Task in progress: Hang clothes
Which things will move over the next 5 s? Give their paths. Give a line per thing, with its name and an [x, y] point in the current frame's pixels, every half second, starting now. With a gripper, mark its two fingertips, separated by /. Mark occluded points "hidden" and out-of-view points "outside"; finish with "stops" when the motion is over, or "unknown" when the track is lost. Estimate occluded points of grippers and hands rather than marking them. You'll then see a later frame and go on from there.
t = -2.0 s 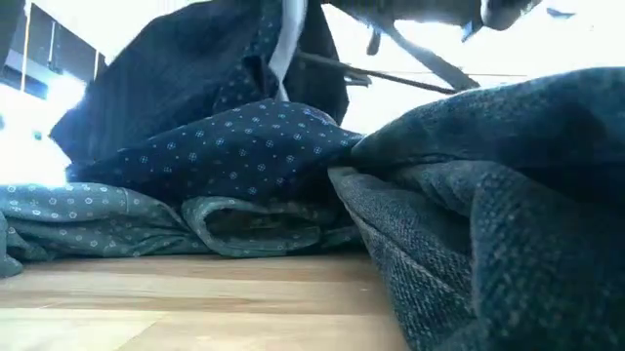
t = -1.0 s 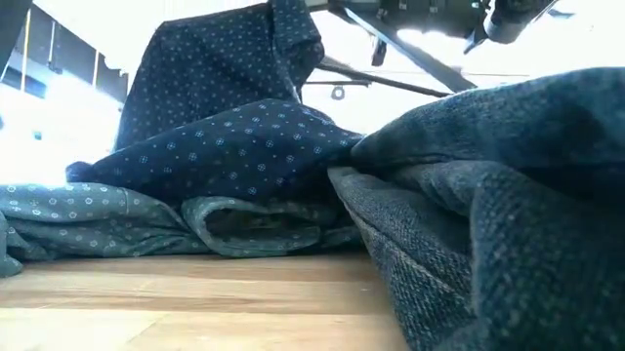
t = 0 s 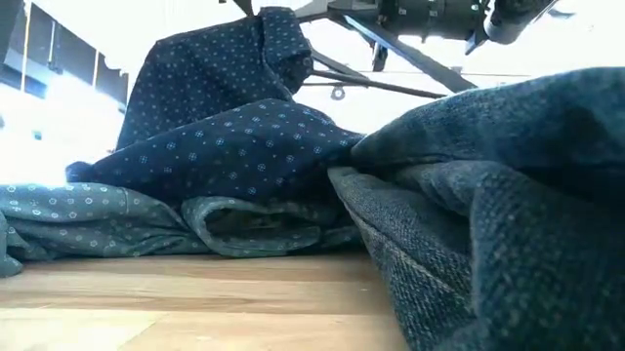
navy patterned shirt: [221, 123] [221, 123] [223, 113] [198, 105] [200, 101] [207, 101] [211, 101] [199, 98] [230, 98] [247, 100] [274, 99]
dark clothes hanger: [324, 48] [322, 49] [325, 32] [309, 15] hidden hidden hidden [298, 3] [290, 10] [286, 9] [292, 14]
left gripper: [251, 17]/[275, 8] [260, 41]/[266, 33] outside outside outside outside outside outside outside outside outside
right gripper: [289, 15]/[293, 20] [289, 14]/[293, 19] outside outside [379, 53]/[379, 80] [344, 64]/[347, 90] [323, 95]/[326, 105] [344, 81]/[347, 86] [395, 54]/[399, 60] outside outside

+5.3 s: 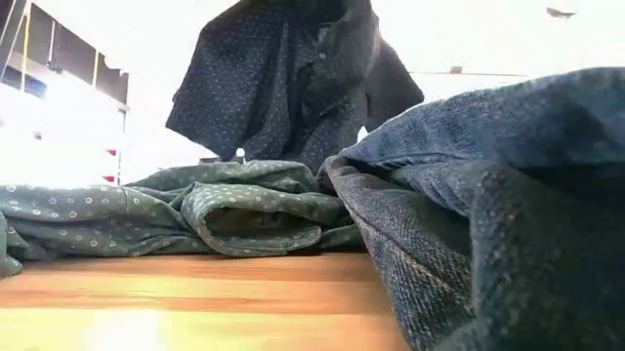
navy patterned shirt: [293, 98] [288, 90] [283, 83] [284, 88] [266, 101] [285, 99] [283, 93] [277, 86] [282, 108] [273, 111] [273, 109]
dark clothes hanger: [297, 20] hidden hidden hidden [273, 14] [277, 20] [278, 12] [278, 2] [284, 29] [279, 35] [277, 31]
left gripper: outside outside outside outside [311, 8]/[309, 12] [317, 0]/[317, 4] outside outside outside [262, 29]/[268, 26] [262, 29]/[268, 25]

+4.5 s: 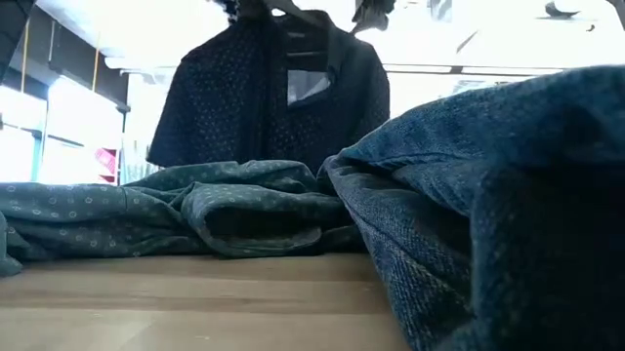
navy patterned shirt: [273, 111] [273, 109] [289, 112] [309, 110] [309, 105] [304, 110] [299, 115] [296, 120] stops
dark clothes hanger: [279, 35] [277, 31] [291, 35] [307, 31] [309, 25] [305, 34] [301, 43] [299, 53] [300, 60] stops
left gripper: [262, 29]/[268, 26] [262, 29]/[268, 25] [259, 36]/[263, 33] [249, 47]/[254, 43] [243, 59]/[251, 51] [244, 68]/[251, 62] [245, 77]/[252, 73] [248, 88]/[254, 84] [250, 96]/[257, 92] [247, 95]/[254, 91] [240, 83]/[247, 80]
right gripper: [349, 35]/[355, 37] [337, 35]/[345, 39] [347, 36]/[356, 40] [359, 31]/[370, 34] [360, 27]/[373, 29] [358, 32]/[375, 34] [356, 38]/[377, 39] [351, 40]/[373, 43] [346, 41]/[367, 45] [347, 42]/[369, 46] [354, 45]/[375, 48]

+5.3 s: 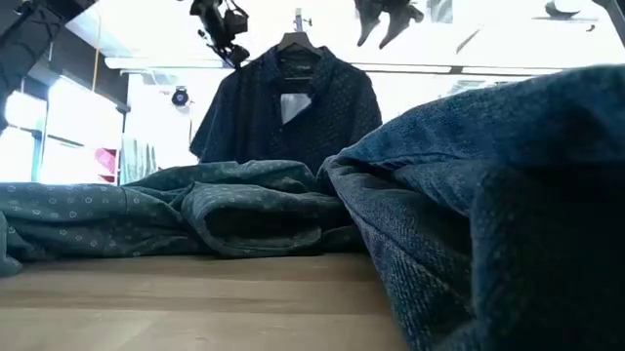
left gripper: [235, 70]/[242, 68] [228, 56]/[239, 58] [241, 45]/[249, 40] [258, 94]/[266, 90] [259, 87]/[267, 83] [260, 80]/[268, 77] [254, 70]/[261, 67] [244, 70]/[251, 67] [245, 69]/[251, 67] [243, 70]/[250, 67] [231, 69]/[239, 67]
right gripper: [358, 46]/[379, 49] [384, 64]/[406, 71] [396, 119]/[412, 117] [402, 171]/[426, 171] [360, 183]/[383, 184] [317, 195]/[340, 198] [287, 198]/[311, 202] [301, 197]/[323, 200] [317, 208]/[329, 208] [320, 202]/[328, 202] [332, 168]/[338, 168]

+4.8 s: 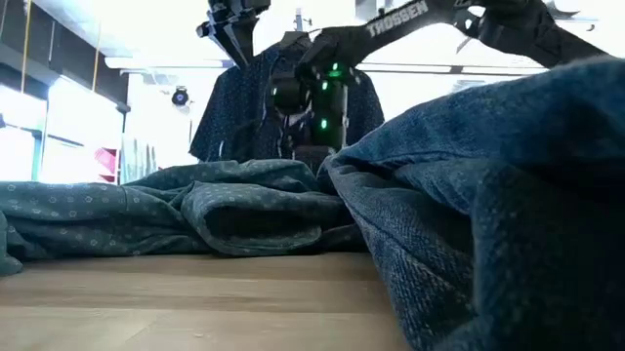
dark clothes hanger: hidden [260, 126] [290, 105] [320, 84] [340, 69] [344, 62] [346, 55] [344, 53] [350, 50] [367, 39] [375, 34]
left gripper: [242, 70]/[249, 67] [215, 67]/[225, 67] [231, 73]/[244, 71] [246, 78]/[264, 76] [257, 80]/[276, 78] [261, 77]/[277, 78] [263, 71]/[278, 76] [261, 61]/[274, 67] [264, 50]/[271, 51] [276, 42]/[283, 42] [290, 44]/[296, 42]
right gripper: [320, 195]/[326, 195] [351, 128]/[356, 128] [377, 108]/[382, 108] [404, 88]/[408, 88] [422, 74]/[426, 74] [426, 69]/[430, 68] [429, 63]/[433, 62] [427, 60]/[433, 58] [417, 46]/[418, 38] [397, 16]/[392, 5] [379, 0]/[385, 2]

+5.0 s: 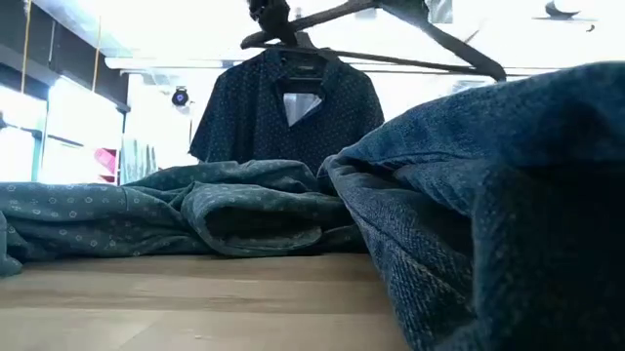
dark clothes hanger: [375, 34] [432, 88] [449, 85] [448, 84] [447, 83] [447, 82] [451, 79] [456, 75] [462, 71] [469, 68] [481, 63]
blue jeans: [498, 203] [498, 203] [498, 203] [498, 203] [498, 203] [498, 203] [498, 203] [500, 200] [504, 191] [508, 183] [504, 209]
left gripper: [290, 44]/[296, 42] [287, 63]/[294, 54] [296, 131]/[313, 118] [334, 176]/[353, 159] [350, 187]/[367, 174] [356, 184]/[373, 174] [364, 178]/[377, 170] [371, 177]/[380, 172] [397, 128]/[402, 123] [422, 78]/[425, 74] [434, 77]/[436, 72]
right gripper: [379, 0]/[385, 2] [410, 59]/[416, 61] [417, 62]/[422, 65] [415, 61]/[421, 64] [413, 59]/[419, 62] [414, 56]/[420, 59] [419, 53]/[425, 56] [424, 48]/[430, 51] [430, 43]/[436, 46] [436, 38]/[441, 41] [453, 33]/[459, 36]

